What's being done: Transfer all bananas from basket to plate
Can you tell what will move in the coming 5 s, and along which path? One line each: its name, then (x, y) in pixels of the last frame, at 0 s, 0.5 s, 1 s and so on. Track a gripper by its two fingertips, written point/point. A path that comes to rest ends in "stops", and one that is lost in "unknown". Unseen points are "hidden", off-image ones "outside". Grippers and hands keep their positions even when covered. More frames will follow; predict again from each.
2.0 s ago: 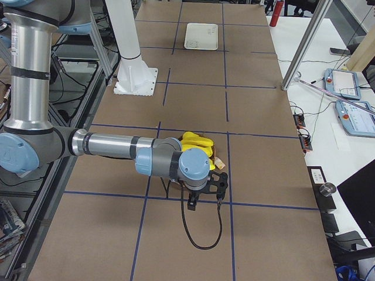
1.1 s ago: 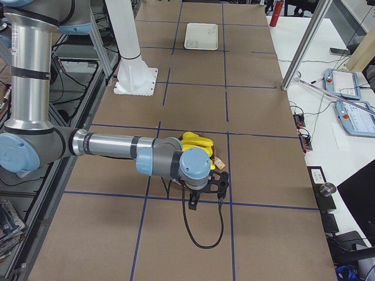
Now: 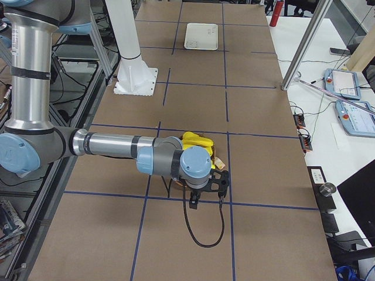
robot's right gripper: (200, 179)/(196, 201) (202, 177)/(198, 199) (209, 167)/(207, 188) (205, 149)/(206, 170) (189, 147)/(191, 165) (184, 149)/(186, 166) (184, 154)/(186, 171) (184, 157)/(187, 174) (184, 161)/(185, 176) (184, 162)/(185, 175) (184, 165)/(185, 172)

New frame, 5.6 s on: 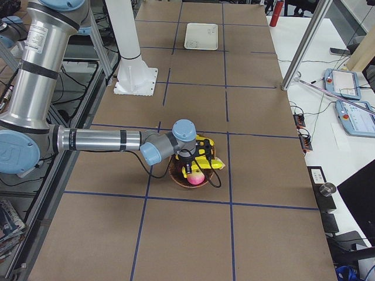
yellow banana: (203, 165) (211, 145) (220, 126) (222, 103) (222, 78) (217, 61) (209, 52) (203, 40) (201, 37) stops
robot's left gripper: outside outside outside outside (221, 3)/(221, 4) (222, 21)/(223, 20) (220, 28)/(224, 23) (211, 35)/(217, 27) (201, 38)/(207, 28) (200, 40)/(206, 30) (198, 41)/(204, 32)
robot's right gripper: (187, 163)/(188, 171) (190, 152)/(190, 160) (200, 129)/(201, 137) (214, 94)/(216, 101) (212, 71)/(213, 78) (204, 60)/(205, 66) (194, 51)/(195, 57) (187, 39)/(189, 46) (186, 37)/(187, 44) (184, 37)/(186, 43) (183, 36)/(184, 43)

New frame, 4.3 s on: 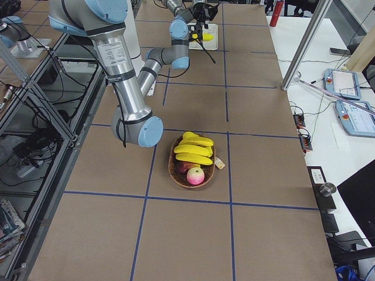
yellow banana: (200, 37) (200, 37) (199, 36) (199, 37) (201, 38) (203, 39) (204, 37) (205, 33) (206, 30) (208, 27) (207, 27)
robot's left gripper: (200, 39)/(206, 29) (199, 41)/(205, 31) (198, 42)/(204, 32) (199, 41)/(202, 36) (199, 41)/(201, 37) (201, 42)/(203, 39) (214, 39)/(215, 37) (211, 33)/(212, 33) (211, 29)/(213, 31) (212, 25)/(214, 27) (211, 26)/(212, 28)
robot's right gripper: (185, 37)/(187, 44) (183, 36)/(184, 43) (183, 36)/(184, 43) (183, 36)/(184, 43) (183, 29)/(184, 45) (186, 27)/(187, 44) (197, 32)/(198, 49) (208, 56)/(209, 72) (209, 63)/(209, 79) (209, 65)/(210, 81) (209, 66)/(210, 82)

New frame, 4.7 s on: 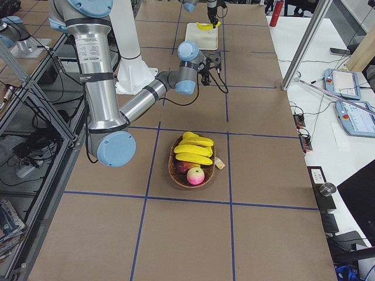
robot's right gripper: (209, 65)/(210, 81) (209, 66)/(210, 82) (209, 65)/(209, 81) (209, 66)/(210, 82) (213, 79)/(212, 96) (211, 99)/(210, 114) (199, 112)/(199, 127) (194, 131)/(194, 145) (191, 136)/(191, 149) (188, 138)/(188, 151) (187, 141)/(187, 153)

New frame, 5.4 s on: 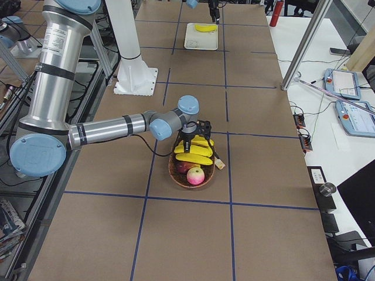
yellow banana: (193, 150) (195, 148) (197, 143) (200, 138) (206, 115) (212, 80) (205, 58) (200, 43) (199, 41) stops
robot's left gripper: (213, 22)/(217, 24) (213, 22)/(217, 24) (213, 22)/(217, 24) (214, 22)/(217, 24) (214, 23)/(218, 24) (219, 25)/(222, 26) (219, 31)/(222, 29) (217, 30)/(222, 25) (207, 31)/(211, 23) (199, 36)/(204, 28) (196, 41)/(200, 32)
robot's right gripper: (187, 143)/(187, 152) (187, 144)/(187, 150) (185, 140)/(185, 147) (190, 140)/(190, 147) (204, 111)/(204, 118) (205, 76)/(206, 82) (198, 52)/(199, 58) (191, 37)/(191, 44) (188, 35)/(189, 42) stops

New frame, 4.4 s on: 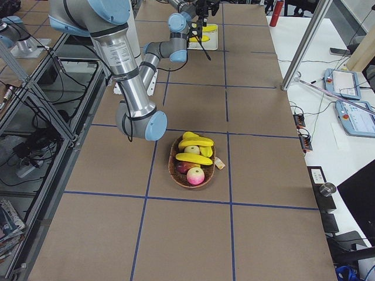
yellow banana: (197, 39) (197, 38) (197, 38) (197, 38) (196, 37) (199, 33) (201, 29) (203, 25) (204, 26) (205, 26) (206, 30)
robot's left gripper: (200, 35)/(205, 27) (196, 40)/(201, 32) (195, 44)/(199, 36) (196, 43)/(198, 39) (196, 42)/(198, 38) (202, 41)/(205, 38) (210, 33)/(212, 31) (205, 28)/(207, 28) (208, 27)/(209, 27) stops
robot's right gripper: (188, 35)/(188, 42) (188, 34)/(188, 41) (187, 34)/(188, 41) (187, 34)/(188, 41) (187, 29)/(187, 44) (188, 28)/(189, 44) (193, 35)/(194, 51) (196, 41)/(197, 57) (197, 44)/(197, 60) stops

